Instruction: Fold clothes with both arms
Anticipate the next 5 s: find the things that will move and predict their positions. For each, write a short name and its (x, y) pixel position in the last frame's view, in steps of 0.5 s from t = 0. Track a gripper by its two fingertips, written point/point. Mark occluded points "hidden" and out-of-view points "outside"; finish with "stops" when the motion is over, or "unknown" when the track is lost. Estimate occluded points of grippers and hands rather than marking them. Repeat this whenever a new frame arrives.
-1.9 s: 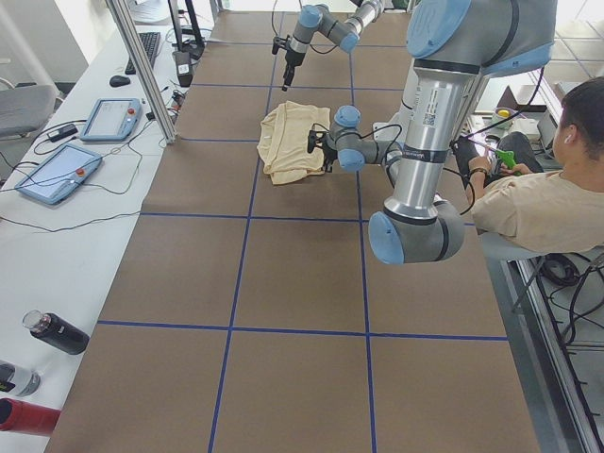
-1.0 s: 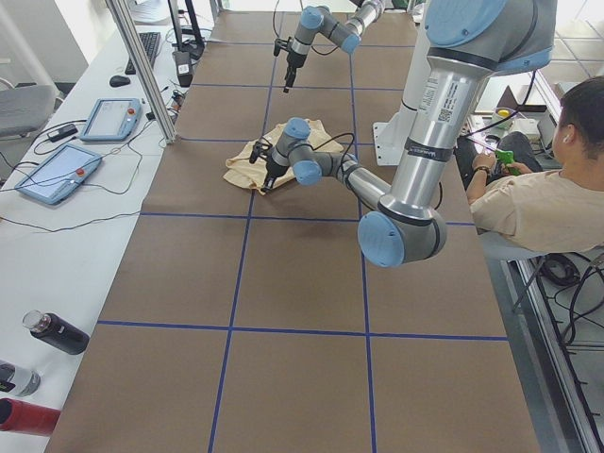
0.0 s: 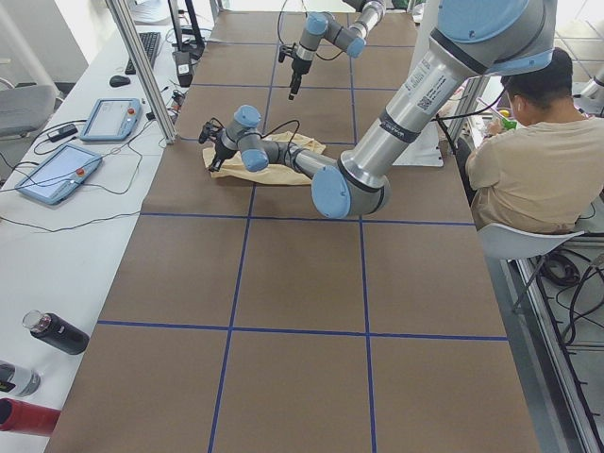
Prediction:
cream T-shirt: (264, 160) (264, 160) (264, 160) (264, 160) (266, 158) (269, 156) (275, 152) (288, 145) stops
robot's left gripper: (212, 170)/(212, 169) (212, 183)/(220, 168) (214, 186)/(223, 169) stops
robot's right gripper: (291, 100)/(292, 90) (288, 121)/(292, 110) (287, 134)/(289, 126) (287, 136)/(290, 129) (288, 137)/(290, 131) (290, 133)/(290, 133) (301, 121)/(301, 121) (312, 119)/(312, 119) (311, 118)/(311, 118) (309, 116)/(309, 116) (311, 118)/(310, 113)

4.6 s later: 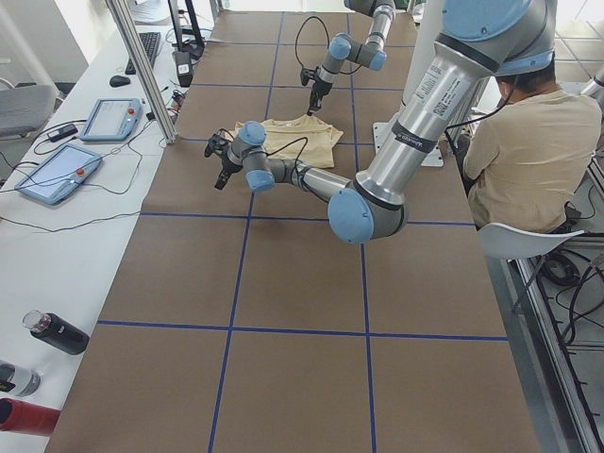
robot's right gripper: (309, 116)/(309, 116) (311, 118)/(310, 113) (321, 124)/(318, 110) (329, 126)/(324, 114) (329, 132)/(323, 122) (329, 132)/(324, 124) (327, 128)/(326, 128) (326, 117)/(326, 117) (337, 120)/(336, 114) (323, 117)/(320, 103) (304, 110)/(301, 96)

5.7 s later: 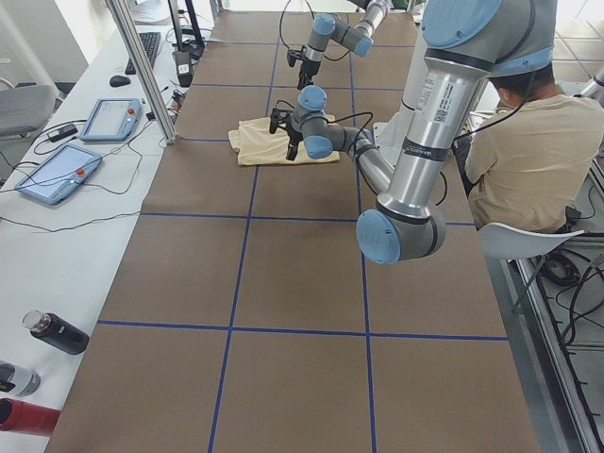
robot's left gripper: (285, 158)/(288, 138) (328, 161)/(327, 142) (342, 162)/(340, 146) (340, 155)/(338, 142) (338, 160)/(335, 146) (338, 161)/(335, 148) (338, 160)/(335, 150) (338, 160)/(336, 151) (337, 153)/(337, 153) stops
robot's right gripper: (302, 102)/(299, 91) (303, 101)/(300, 90) (303, 100)/(300, 90) (303, 100)/(300, 89) (303, 100)/(300, 90) (303, 100)/(300, 90) (303, 100)/(300, 90) (303, 100)/(300, 90) (304, 102)/(303, 91) (313, 114)/(316, 105) (322, 122)/(326, 116)

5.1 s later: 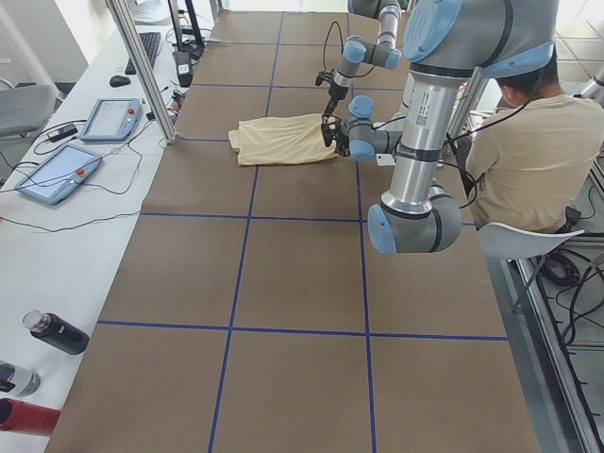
cream T-shirt: (287, 140) (287, 140) (287, 140) (287, 140) (287, 140) (286, 139) (289, 138) (298, 137) (302, 137) (297, 137) (291, 138)
robot's left gripper: (337, 152)/(336, 152) (336, 152)/(336, 151) (336, 152)/(336, 151) (336, 152)/(336, 152) (336, 152)/(336, 152) (336, 150)/(336, 150) (340, 133)/(340, 133) (350, 117)/(350, 117) (335, 124)/(335, 124) (308, 126)/(308, 126) (282, 137)/(282, 137)
robot's right gripper: (324, 123)/(328, 117) (326, 126)/(330, 120) (326, 126)/(329, 121) (325, 129)/(328, 124) (326, 127)/(326, 127) (325, 125)/(326, 124) (335, 118)/(335, 118) (351, 104)/(351, 103) (333, 105)/(333, 105) (307, 105)/(307, 105) (288, 110)/(289, 110)

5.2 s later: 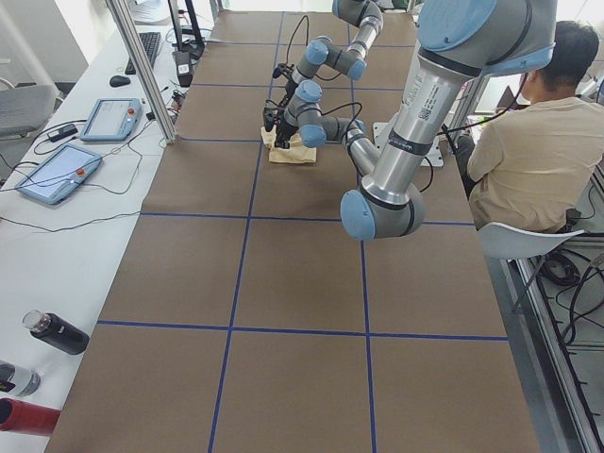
robot's left gripper: (276, 145)/(276, 145) (272, 153)/(272, 151) (266, 155)/(268, 140) (263, 158)/(267, 140) (262, 158)/(267, 140) (262, 159)/(267, 140) (263, 158)/(267, 139) (264, 158)/(270, 139) (275, 167)/(284, 149) (256, 204)/(272, 187) (244, 270)/(259, 245)
robot's right gripper: (280, 115)/(281, 115) (271, 118)/(273, 116) (271, 118)/(276, 110) (288, 131)/(291, 121) (286, 130)/(287, 128) (262, 128)/(262, 128) (249, 126)/(250, 123) (249, 117)/(253, 107) (275, 73)/(276, 62) (290, 35)/(287, 25) (311, 10)/(308, 3)

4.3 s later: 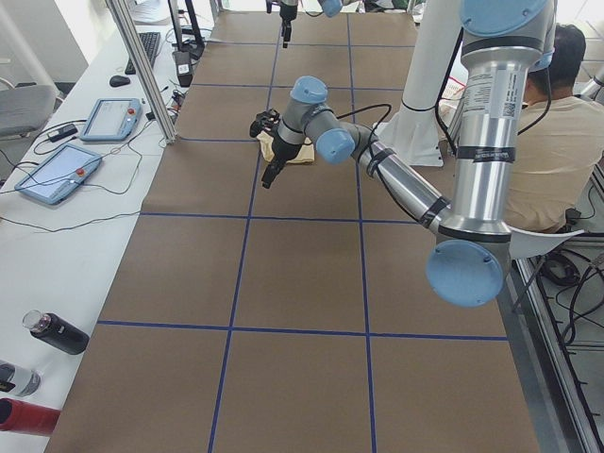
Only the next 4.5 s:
robot's left gripper: (267, 184)/(280, 166) (244, 241)/(261, 219) (251, 299)/(263, 271) (269, 330)/(281, 297) (290, 335)/(296, 300) stops
robot's right gripper: (284, 52)/(283, 41) (300, 17)/(297, 9) (319, 8)/(318, 1) (319, 9)/(319, 1) (316, 12)/(314, 5) stops

